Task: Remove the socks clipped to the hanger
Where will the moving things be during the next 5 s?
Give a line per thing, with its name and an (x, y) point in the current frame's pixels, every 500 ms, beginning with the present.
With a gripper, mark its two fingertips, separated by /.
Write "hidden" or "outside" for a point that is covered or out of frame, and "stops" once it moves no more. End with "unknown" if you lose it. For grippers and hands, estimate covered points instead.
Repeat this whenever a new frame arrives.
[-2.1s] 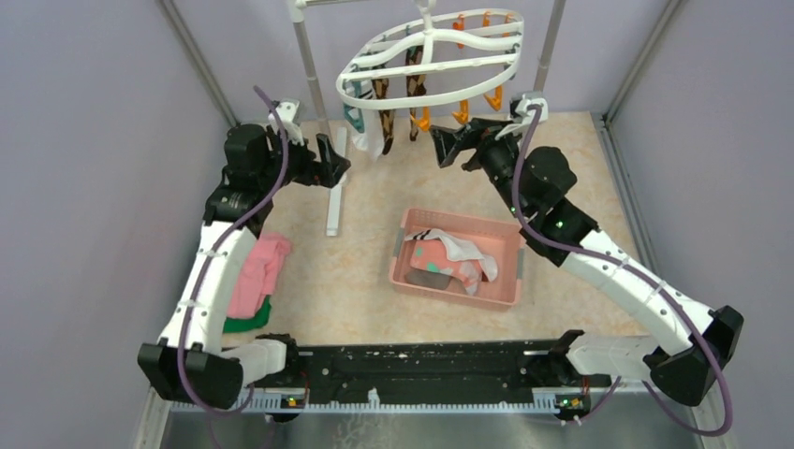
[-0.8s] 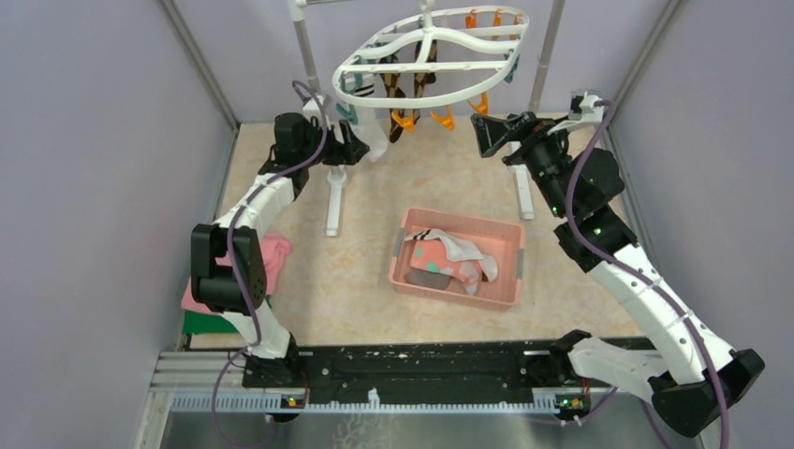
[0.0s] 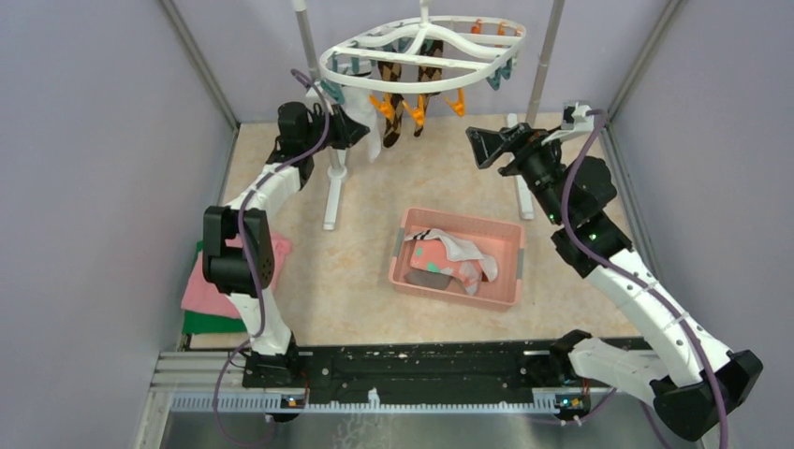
white round clip hanger: (423, 57) (419, 60) (419, 61) (435, 56) (444, 58) (447, 56) (451, 54) (455, 49) (455, 43) (451, 39) (448, 34)
white sock with black stripes: (361, 119) (359, 127) (361, 136) (380, 154) (404, 167) (411, 161) (422, 157) (439, 162) (449, 173) (455, 181) (454, 183)
brown argyle sock: (391, 104) (387, 110) (386, 113) (386, 114) (369, 134) (373, 127) (378, 131) (380, 141) (375, 149) (374, 157) (382, 168)
brown argyle sock: (427, 88) (424, 96) (420, 100) (406, 88) (378, 99) (377, 97) (372, 108) (370, 123) (368, 132) (362, 136) (357, 134)
robot's left gripper: (367, 129)/(369, 129) (364, 144)/(364, 144) (374, 156)/(374, 156) (382, 167)/(382, 167) (414, 181)/(414, 181) (423, 180)/(423, 180) (393, 160)/(418, 189) (358, 147)/(386, 159) (341, 123)/(373, 133) (334, 119)/(369, 130) (374, 140)/(399, 151)
robot's right gripper: (471, 127)/(502, 127) (476, 134)/(508, 134) (482, 151)/(514, 151) (473, 174)/(504, 169) (422, 208)/(449, 189) (407, 195)/(420, 184) (428, 185)/(429, 184) (463, 191)/(464, 191) (455, 211)/(455, 211) (482, 210)/(483, 210) (456, 214)/(456, 213)

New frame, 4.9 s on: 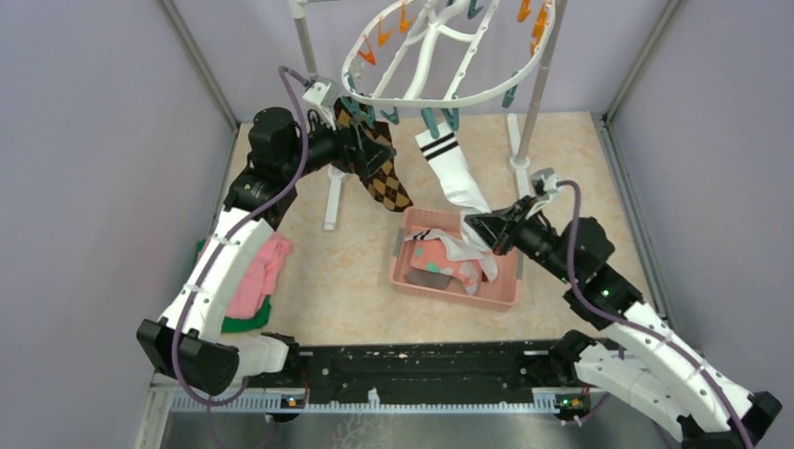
white round clip hanger: (448, 33) (450, 35) (452, 35) (451, 25) (450, 24) (451, 24) (450, 25) (454, 24) (460, 25) (466, 27) (466, 27)
white sock with black stripes: (457, 182) (442, 184) (429, 184) (430, 182) (430, 182) (429, 183) (444, 220) (457, 228) (449, 200) (439, 212) (442, 215)
brown argyle sock: (382, 169) (379, 164) (376, 158) (373, 148) (376, 151) (376, 146) (377, 148) (381, 150) (391, 157) stops
brown argyle sock: (356, 134) (359, 133) (362, 131) (360, 128) (360, 133) (361, 128) (360, 130) (364, 135) (369, 145) (371, 141) (380, 148)
robot's left gripper: (368, 137)/(394, 149) (391, 136)/(413, 141) (402, 119)/(424, 125) (410, 105)/(422, 108) (408, 103)/(424, 108) (412, 106)/(424, 109) (421, 109)/(421, 109) (426, 109)/(426, 109) (448, 115)/(448, 115) stops
robot's right gripper: (467, 214)/(467, 214) (439, 213)/(439, 212) (437, 213)/(438, 212) (437, 217)/(438, 216) (437, 215)/(437, 215) (435, 217)/(435, 217) (434, 220)/(435, 220) (446, 219)/(463, 213) (404, 189)/(431, 171) (429, 200)/(455, 184) (445, 190)/(471, 192)

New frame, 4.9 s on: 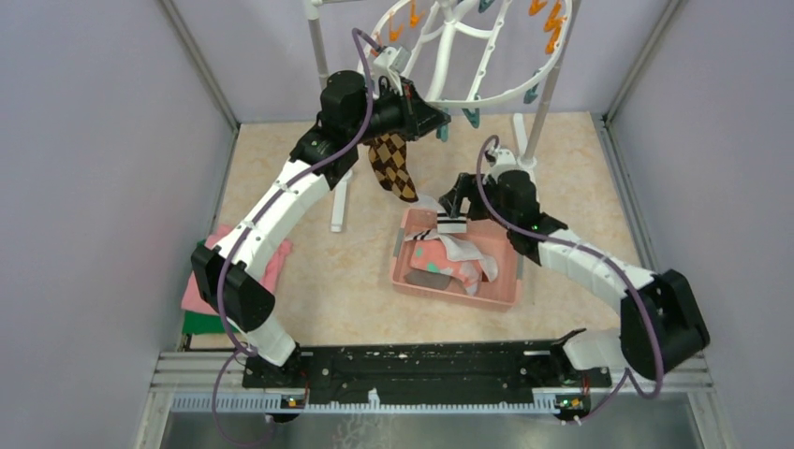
white sock with black stripes: (443, 216) (441, 215) (441, 216) (440, 215) (440, 215) (440, 214) (438, 210) (451, 224) (446, 296) (450, 303) (450, 303)
robot's right gripper: (442, 198)/(469, 196) (438, 189)/(460, 194) (432, 201)/(438, 203) (440, 187)/(441, 187) (456, 197)/(474, 207) (441, 202)/(456, 217) (436, 191)/(437, 192) (448, 195)/(448, 195) (447, 244)/(472, 235) (419, 207)/(448, 186) (376, 156)/(400, 137)

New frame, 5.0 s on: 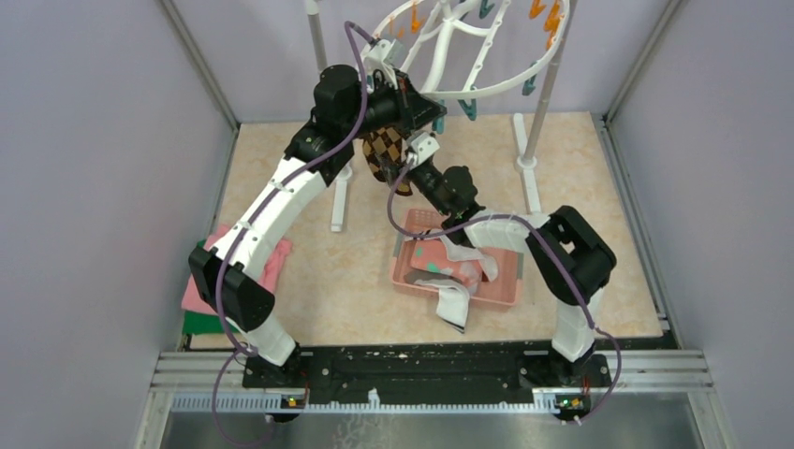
white round clip hanger: (465, 25) (460, 29) (455, 49) (449, 53) (455, 53) (464, 47) (465, 46) (463, 46) stops
brown argyle sock: (390, 156) (403, 165) (423, 176) (421, 187) (412, 191) (409, 190) (406, 190) (404, 192) (402, 193) (443, 193) (458, 247)
brown argyle sock: (376, 146) (373, 145) (373, 149) (373, 145) (377, 174) (381, 153) (380, 158) (379, 158) (378, 158) (374, 145) (377, 156)
robot's left gripper: (444, 108)/(444, 108) (415, 114)/(440, 126) (386, 140)/(408, 154) (407, 145)/(421, 156) (415, 137)/(425, 146) (421, 134)/(428, 141) (423, 137)/(429, 142) (426, 132)/(429, 134) stops
robot's right gripper: (376, 153)/(398, 135) (402, 142)/(403, 141) (426, 152)/(426, 152) (425, 163)/(426, 162) (414, 169)/(414, 169) (410, 170)/(411, 169) (415, 166)/(415, 166) (408, 170)/(408, 170) (405, 174)/(405, 174) (441, 179)/(441, 178) (442, 224)/(468, 205)

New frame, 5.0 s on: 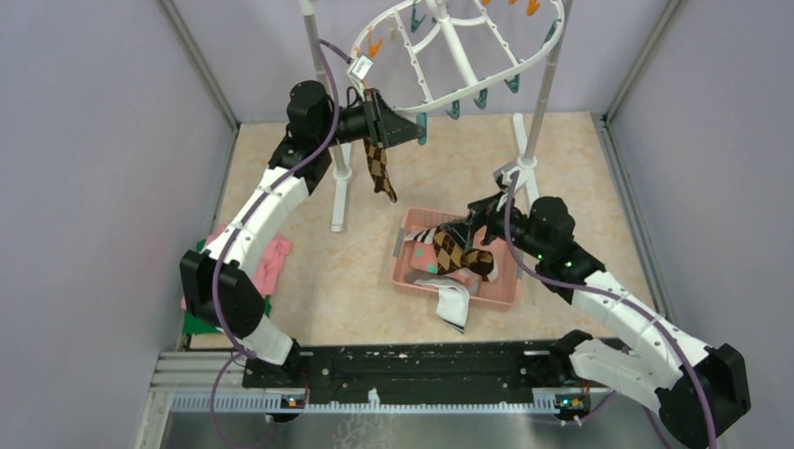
white round clip hanger: (457, 47) (455, 47) (455, 47) (455, 50) (452, 55) (448, 56) (447, 57) (445, 57) stops
brown argyle sock: (377, 158) (373, 146) (377, 155) (394, 166) (409, 161) (402, 177) (384, 197) (377, 197) (388, 190) (392, 193) (396, 192)
robot's left gripper: (423, 129)/(425, 130) (421, 126)/(424, 127) (421, 126)/(424, 127) (389, 154)/(405, 158) (372, 162)/(390, 168) (378, 137)/(396, 141) (377, 125)/(394, 130) (379, 127)/(394, 131) (390, 132)/(398, 136) stops
robot's right gripper: (442, 223)/(468, 204) (382, 201)/(410, 176) (371, 147)/(374, 145) (402, 140)/(403, 140) (410, 150)/(411, 150) (395, 170)/(396, 170) (385, 181)/(385, 180) (374, 183)/(374, 183) (388, 173)/(388, 173) (389, 183)/(389, 183) (390, 185)/(390, 185)

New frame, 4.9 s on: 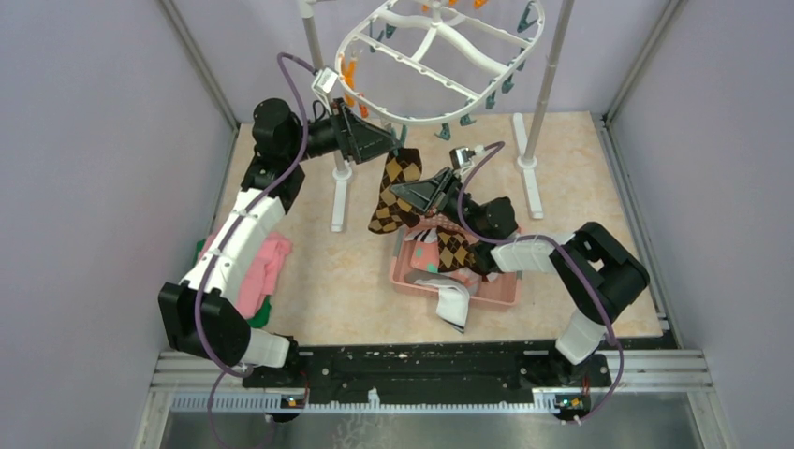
robot's left gripper: (393, 135)/(400, 141) (382, 136)/(396, 141) (372, 123)/(389, 129) (368, 151)/(390, 160) (381, 206)/(392, 221) (395, 219)/(395, 220) (396, 214)/(396, 214) (400, 217)/(400, 217) stops
robot's right gripper: (390, 185)/(390, 185) (381, 184)/(381, 184) (374, 197)/(374, 196) (375, 188)/(376, 188) (397, 188)/(398, 188) (389, 195)/(390, 194) (389, 152)/(407, 144) (385, 145)/(403, 134) (373, 146)/(395, 134) (372, 133)/(389, 125) (389, 122)/(398, 117)

